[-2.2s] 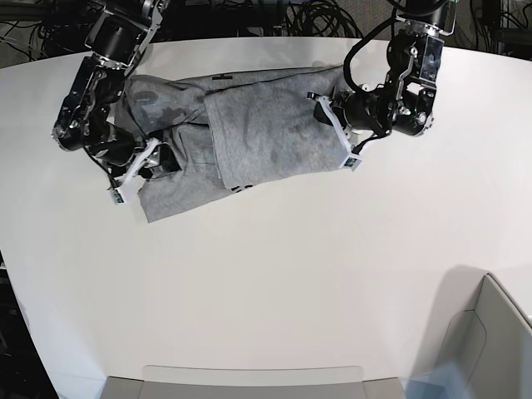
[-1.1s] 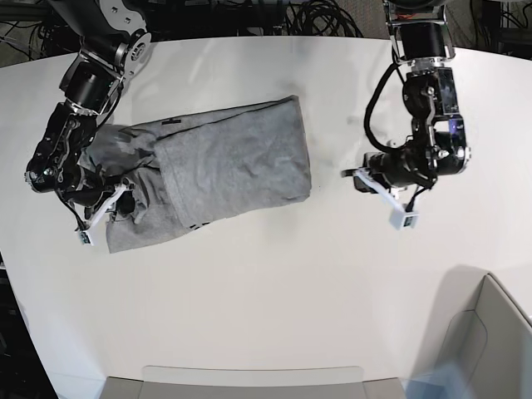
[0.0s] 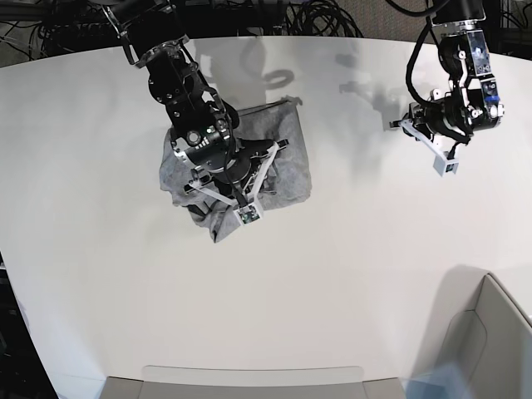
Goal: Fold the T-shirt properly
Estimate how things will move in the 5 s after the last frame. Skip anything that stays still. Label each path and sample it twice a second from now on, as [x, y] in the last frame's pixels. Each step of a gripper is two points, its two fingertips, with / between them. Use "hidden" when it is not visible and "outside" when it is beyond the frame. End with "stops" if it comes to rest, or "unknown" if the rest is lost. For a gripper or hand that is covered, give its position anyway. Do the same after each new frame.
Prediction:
grey T-shirt with black lettering: [237, 165] [254, 165] [262, 162] [264, 160] [264, 160] [264, 160] [266, 159] stops
robot's left gripper: [399, 124]/[398, 124] [394, 123]/[394, 123] [394, 122]/[394, 122] [391, 123]/[390, 123] [388, 122]/[388, 122] [388, 123]/[387, 123] [381, 119]/[381, 120] [381, 120]/[381, 120] [381, 120]/[381, 120] [383, 124]/[382, 124] [382, 125]/[382, 125]
robot's right gripper: [252, 187]/[248, 189] [278, 181]/[274, 183] [332, 156]/[317, 171] [206, 230]/[205, 230] [288, 133]/[288, 134] [240, 205]/[240, 205] [259, 145]/[258, 146] [262, 193]/[262, 194] [306, 218]/[306, 218] [327, 212]/[327, 212] [265, 193]/[265, 193]

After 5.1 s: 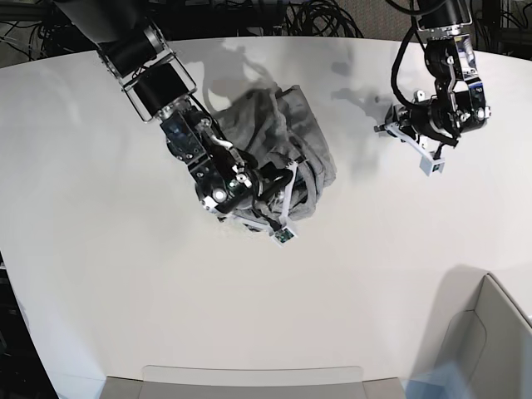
grey T-shirt with black lettering: [269, 158] [285, 160] [298, 166] [301, 169] [309, 171] [300, 177] [298, 179] [305, 184] [325, 202] [349, 216] [388, 214]
robot's left gripper: [383, 124]/[382, 124] [383, 125]/[382, 125] [384, 135]/[384, 135] [315, 135]/[315, 135] [315, 118]/[315, 118] [369, 198]/[368, 198] [297, 153]/[297, 153] [337, 161]/[336, 160] [324, 217]/[323, 217] [343, 208]/[343, 208] [414, 198]/[414, 198]
robot's right gripper: [275, 195]/[275, 195] [336, 211]/[335, 211] [329, 202]/[329, 202] [210, 242]/[210, 242] [248, 178]/[248, 179] [267, 123]/[267, 123] [164, 182]/[164, 182] [157, 158]/[156, 158] [161, 148]/[161, 148] [163, 141]/[163, 141] [164, 141]/[164, 141]

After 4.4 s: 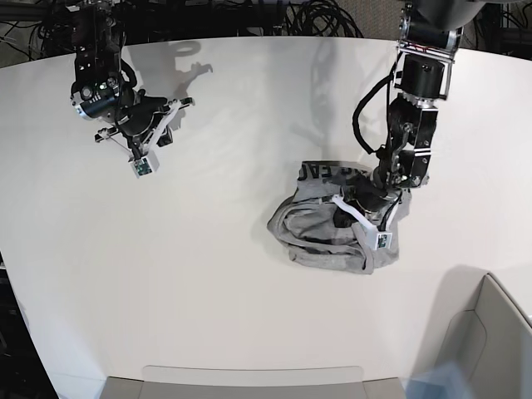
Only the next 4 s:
grey T-shirt with black lettering: [341, 216] [380, 214] [419, 212] [427, 212] stops
robot's left gripper: [334, 211]/[333, 211] [403, 198]/[403, 198] [427, 221]/[427, 221] [478, 186]/[478, 186] [455, 71]/[455, 71] outside outside outside outside
robot's right gripper: [163, 141]/[163, 141] [164, 141]/[164, 141] [171, 172]/[170, 172] [175, 130]/[175, 131] [174, 45]/[173, 45] outside outside [115, 10]/[115, 10] [121, 29]/[121, 29]

